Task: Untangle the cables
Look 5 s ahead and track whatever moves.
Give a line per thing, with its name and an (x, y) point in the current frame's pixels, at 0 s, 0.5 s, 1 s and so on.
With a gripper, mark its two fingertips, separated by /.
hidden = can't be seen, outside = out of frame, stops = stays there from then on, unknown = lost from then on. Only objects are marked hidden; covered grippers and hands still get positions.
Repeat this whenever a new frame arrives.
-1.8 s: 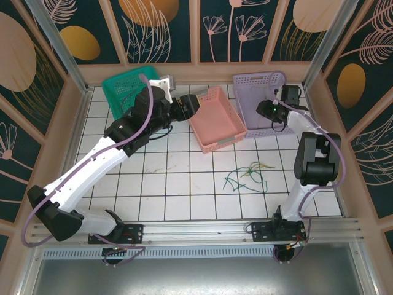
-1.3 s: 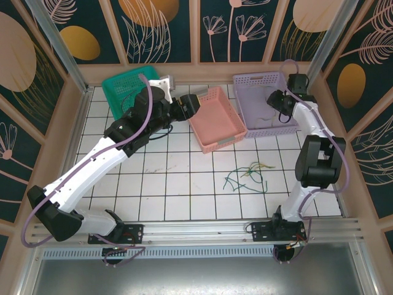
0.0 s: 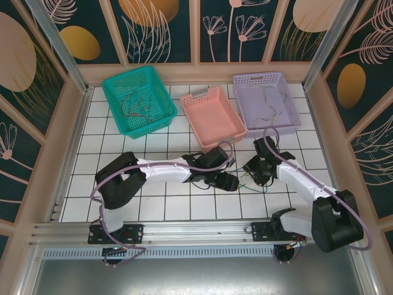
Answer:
green cable: (244, 183) (240, 177) (236, 172) (232, 167) (223, 134) (221, 127) (226, 124) (232, 120) (223, 114) (216, 113) (213, 118)
green cable: (248, 174) (252, 170) (255, 167) (259, 163) stops
yellow cable: (256, 170) (259, 167) (262, 165) (265, 162) (266, 161) stops
robot's left gripper: (225, 183)/(236, 186) (233, 181)/(238, 182) (228, 178)/(229, 178) (207, 156)/(208, 156) (198, 123)/(199, 123) (202, 125)/(202, 125) (208, 136)/(208, 136) (226, 147)/(227, 147) (221, 135)/(222, 135) (210, 119)/(210, 119) (207, 127)/(207, 126)
robot's right gripper: (247, 170)/(253, 177) (247, 171)/(251, 176) (255, 169)/(257, 172) (253, 139)/(261, 146) (239, 140)/(244, 153) (236, 135)/(238, 138) (254, 107)/(254, 107) (241, 82)/(241, 82) (237, 68)/(245, 74) (279, 57)/(288, 66) (268, 79)/(276, 87)

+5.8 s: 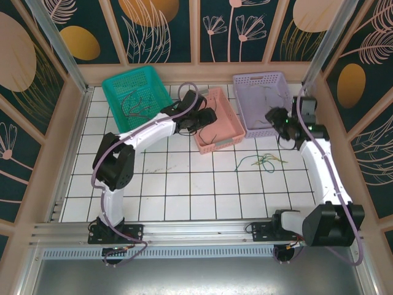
green cable: (258, 162) (255, 162) (251, 162) (244, 160) (239, 156) (237, 151) (236, 147) (236, 145) (230, 144) (212, 153) (183, 134)
yellow cable: (268, 160) (265, 160) (261, 159) (251, 153) (244, 144) (241, 139) (237, 135) (246, 132) (260, 133) (271, 155) (277, 146)
robot's left gripper: (199, 124)/(212, 118) (207, 124)/(219, 120) (207, 133)/(218, 130) (210, 140)/(221, 139) (216, 156)/(227, 158) (210, 148)/(220, 157) (220, 145)/(229, 158) (226, 149)/(227, 150) (205, 151)/(206, 152) (189, 149)/(190, 149) (177, 141)/(178, 141)
robot's right gripper: (270, 116)/(277, 125) (276, 152)/(279, 166) (275, 160)/(275, 162) (258, 135)/(258, 135) (252, 134)/(252, 134) (247, 121)/(247, 121) (240, 122)/(240, 123) (244, 122)/(244, 122) (273, 128)/(274, 129) (278, 148)/(279, 148) (290, 137)/(290, 137)

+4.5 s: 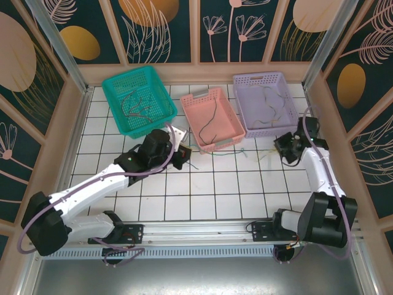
green cable: (212, 153) (183, 134) (208, 127) (212, 128) (216, 130) (217, 129) (219, 127) (222, 122) (223, 122) (221, 126) (219, 131)
yellow cable: (271, 155) (277, 146) (252, 160) stops
robot's left gripper: (190, 149)/(191, 149) (177, 141)/(178, 141) (193, 132)/(193, 132) (202, 132)/(202, 132) (205, 133)/(206, 133) (204, 134)/(204, 134) (206, 138)/(206, 138) (213, 144)/(213, 144) (207, 144)/(207, 145) (201, 164)/(202, 165) (209, 139)/(210, 140)
robot's right gripper: (277, 148)/(277, 148) (292, 137)/(292, 137) (260, 141)/(265, 153) (239, 110)/(239, 126) (228, 105)/(226, 116) (233, 106)/(231, 112) (238, 106)/(238, 107) (251, 72)/(251, 72) (253, 64)/(253, 64) (283, 42)/(283, 42) (243, 99)/(246, 109)

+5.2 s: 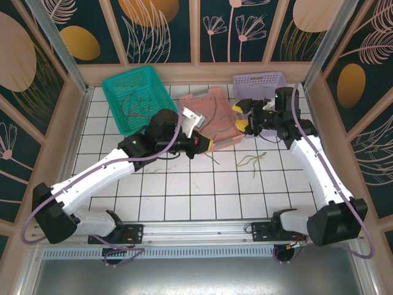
green cable: (219, 133) (217, 125) (216, 118) (211, 115) (205, 115) (198, 115) stops
yellow cable: (252, 161) (252, 161) (252, 161) (252, 161) (252, 161) (252, 161) (252, 161) (252, 160) (244, 141) (225, 106) (216, 103)
robot's left gripper: (212, 141)/(212, 142) (211, 141)/(212, 142) (184, 129)/(201, 133) (169, 133)/(186, 134) (171, 134)/(188, 135) (176, 136)/(192, 137) (191, 137)/(205, 139) (193, 137)/(206, 139) (191, 131)/(204, 131) (196, 120)/(204, 115) (199, 112)/(201, 109)
robot's right gripper: (233, 108)/(235, 121) (226, 113)/(226, 113) (225, 77)/(225, 78) (209, 107)/(209, 107) (205, 112)/(211, 115) (255, 107)/(262, 115) (254, 174)/(261, 181) (253, 174)/(254, 175) (248, 137)/(248, 137) (224, 119)/(225, 119) (214, 120)/(214, 120)

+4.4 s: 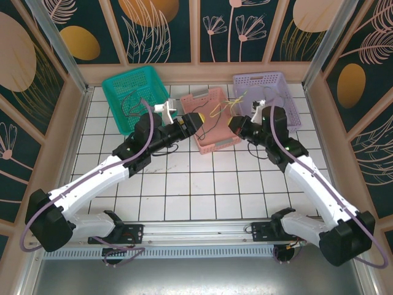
yellow cable: (227, 106) (218, 104) (209, 102) (204, 100) (202, 100) (201, 98) (200, 99) (207, 115) (213, 135) (215, 153) (215, 155)
robot's left gripper: (194, 122)/(203, 117) (199, 114)/(203, 109) (186, 103)/(187, 102) (175, 85)/(175, 85) (189, 105)/(189, 104) (189, 112)/(190, 111) (183, 101)/(183, 100) (192, 115)/(192, 115) (202, 132)/(202, 133) (209, 152)/(209, 153) (207, 152)/(207, 152)
robot's right gripper: (229, 121)/(229, 122) (215, 120)/(215, 120) (215, 125)/(215, 125) (211, 139)/(211, 139) (201, 113)/(201, 113) (191, 97)/(191, 97) (207, 110)/(213, 116) (236, 105)/(243, 110) (224, 123)/(231, 127) (202, 135)/(212, 136) (206, 151)/(213, 150)

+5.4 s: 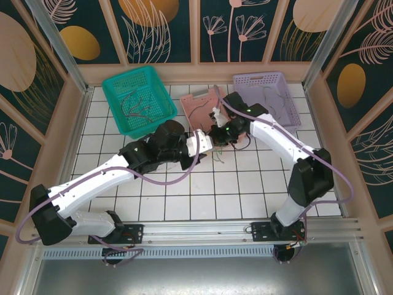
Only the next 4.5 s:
yellow cable: (216, 152) (208, 135) (201, 118) (193, 123) (184, 127) (185, 125) (192, 118) (212, 117) (237, 118) (261, 118)
robot's left gripper: (206, 149)/(207, 150) (187, 130)/(187, 130) (190, 112)/(190, 112) (200, 104)/(200, 104) (202, 101)/(203, 101) (198, 93)/(199, 92) (198, 89)/(198, 89) (198, 90)/(199, 90) (197, 90)/(199, 89) (178, 80)/(187, 74)
robot's right gripper: (208, 145)/(209, 145) (221, 132)/(221, 133) (208, 123)/(208, 123) (178, 139)/(178, 139) (163, 161)/(163, 160) (181, 145)/(191, 136) (205, 110)/(214, 112) (193, 108)/(200, 111) (195, 108)/(195, 108) (266, 78)/(266, 78)

